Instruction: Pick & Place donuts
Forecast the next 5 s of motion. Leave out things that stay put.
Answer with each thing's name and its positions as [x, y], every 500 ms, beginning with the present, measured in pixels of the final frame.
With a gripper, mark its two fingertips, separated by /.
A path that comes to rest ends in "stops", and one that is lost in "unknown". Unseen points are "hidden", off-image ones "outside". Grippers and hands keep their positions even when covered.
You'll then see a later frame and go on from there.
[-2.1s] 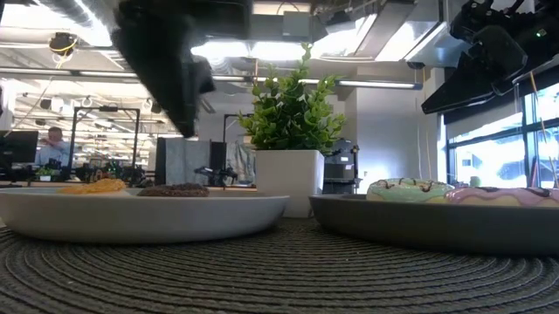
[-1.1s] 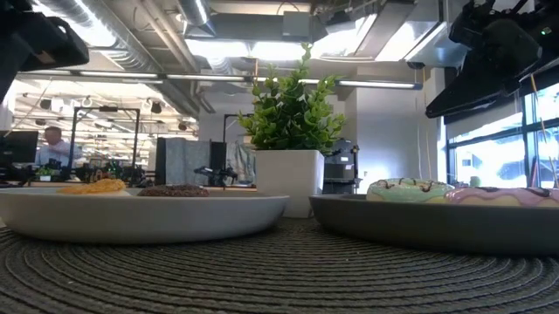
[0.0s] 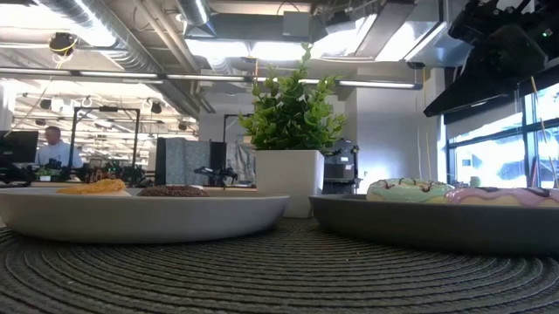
chocolate-glazed donut with pink drizzle: hidden hidden [26, 17] [286, 78] [365, 164] [385, 160] [385, 159] [388, 160] [389, 175] [387, 201] [387, 201]
green plant in white pot: [291, 141] [291, 141] [291, 141] [291, 141] [304, 144] [310, 145] stops
robot's left gripper: outside outside outside [315, 63]/[316, 61] [348, 154]/[349, 153] [360, 148]/[363, 146] [358, 151]/[362, 148] [359, 151]/[367, 145] [354, 154]/[372, 142] [333, 105]/[348, 86] [203, 36]/[207, 35]
robot's right gripper: [427, 111]/[425, 113] [427, 111]/[425, 113] [426, 111]/[424, 112] [426, 110]/[424, 112] [431, 113]/[428, 116] [431, 113]/[428, 116] [431, 113]/[428, 116] [431, 113]/[428, 116] [431, 113]/[428, 116] [431, 113]/[428, 116] [419, 90]/[416, 97]

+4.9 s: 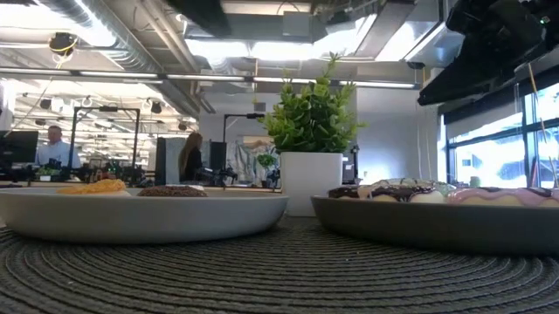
white-iced donut: [189, 194] [189, 194] [189, 194] [189, 194] [189, 194] [190, 194] [202, 171] [226, 121] [238, 90] [247, 78] [247, 78]
robot's left gripper: [225, 38]/[229, 36] [149, 71]/[152, 70] [176, 109]/[177, 105] [190, 147]/[194, 144] [194, 178]/[200, 175] [191, 189]/[194, 190] [207, 167]/[207, 167] [237, 108]/[237, 108] [244, 89]/[244, 89] [253, 70]/[253, 70] [254, 70]/[254, 70]
robot's right gripper: [421, 97]/[419, 102] [404, 65]/[402, 70] [387, 72]/[388, 75] [380, 86]/[385, 88] [380, 90]/[385, 91] [380, 90]/[385, 91] [373, 72]/[377, 72] [335, 29]/[338, 35] [278, 48]/[284, 51] [260, 61]/[268, 63] [256, 65]/[262, 64]

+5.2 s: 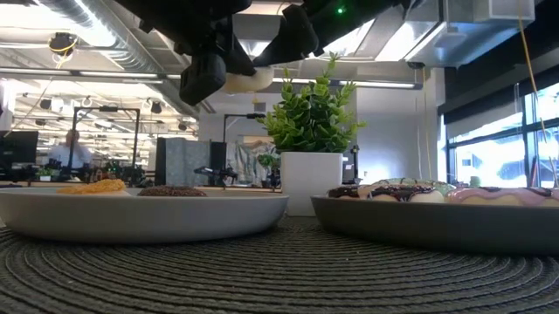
white-iced donut: [247, 78] [246, 78] [299, 43] [351, 8] [414, 59] [429, 132] [434, 155] [436, 159] [437, 160] stops
robot's left gripper: [254, 70]/[254, 70] [255, 67]/[255, 71] [248, 50]/[250, 60] [206, 40]/[209, 41] [203, 48]/[207, 48] stops
robot's right gripper: [257, 64]/[262, 63] [259, 64]/[260, 64] [267, 65]/[267, 65] [336, 10]/[335, 11] [422, 49]/[420, 51] [429, 115]/[427, 116] [438, 141]/[436, 143] [437, 137]/[428, 144] [435, 128]/[424, 137] [441, 139]/[430, 146] [441, 133]/[431, 142]

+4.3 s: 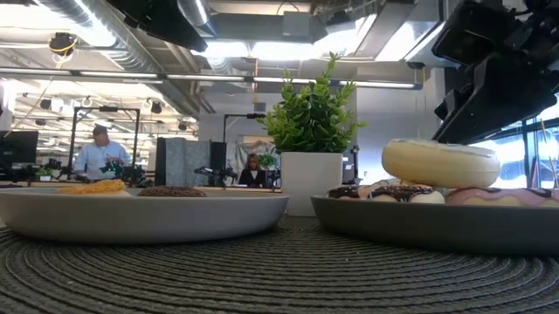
robot's right gripper: [443, 143]/[432, 150] [441, 133]/[430, 141] [441, 134]/[431, 142] [438, 135]/[425, 146] [489, 71]/[456, 111] outside outside outside outside outside outside

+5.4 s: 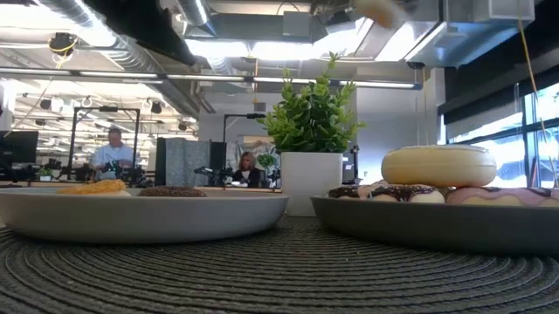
small chocolate donut with sprinkles: [378, 9] [300, 63] [235, 123] [230, 190] [230, 191] hidden hidden hidden hidden hidden hidden
robot's left gripper: [195, 63]/[192, 59] [193, 64]/[189, 59] [153, 100]/[152, 95] [133, 112]/[134, 109] [133, 111]/[134, 108] [141, 108]/[143, 106] [151, 100]/[156, 99] [193, 103]/[196, 102] [234, 163]/[237, 162] [228, 176]/[235, 175] [224, 177]/[232, 177]
robot's right gripper: [388, 16]/[386, 19] [293, 32]/[294, 33] [232, 124]/[232, 125] [233, 190]/[234, 190] [234, 191]/[235, 191] [229, 188]/[234, 189] [247, 87]/[252, 95] [310, 43]/[312, 54] [375, 72]/[374, 82] [360, 55]/[360, 63] [351, 70]/[353, 78]

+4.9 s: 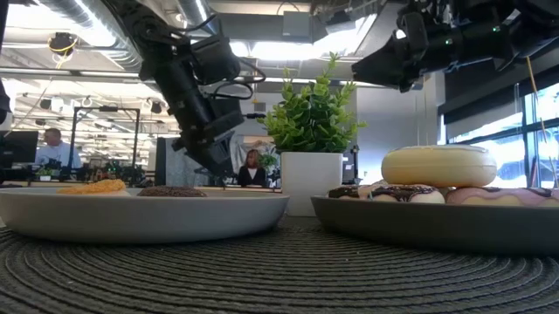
small chocolate donut with sprinkles: hidden hidden hidden [223, 187] [178, 144] [154, 137] [152, 142] [154, 149] [150, 169] stops
robot's left gripper: [224, 178]/[232, 177] [221, 190]/[229, 190] [223, 197]/[231, 198] [223, 196]/[225, 197] [197, 146]/[197, 145] [161, 132]/[159, 130] [165, 145]/[163, 144] [166, 152]/[164, 151] [161, 176]/[159, 175] stops
robot's right gripper: [352, 69]/[353, 77] [350, 62]/[351, 71] [350, 67]/[352, 75] [350, 68]/[352, 76] [354, 83]/[355, 90] stops

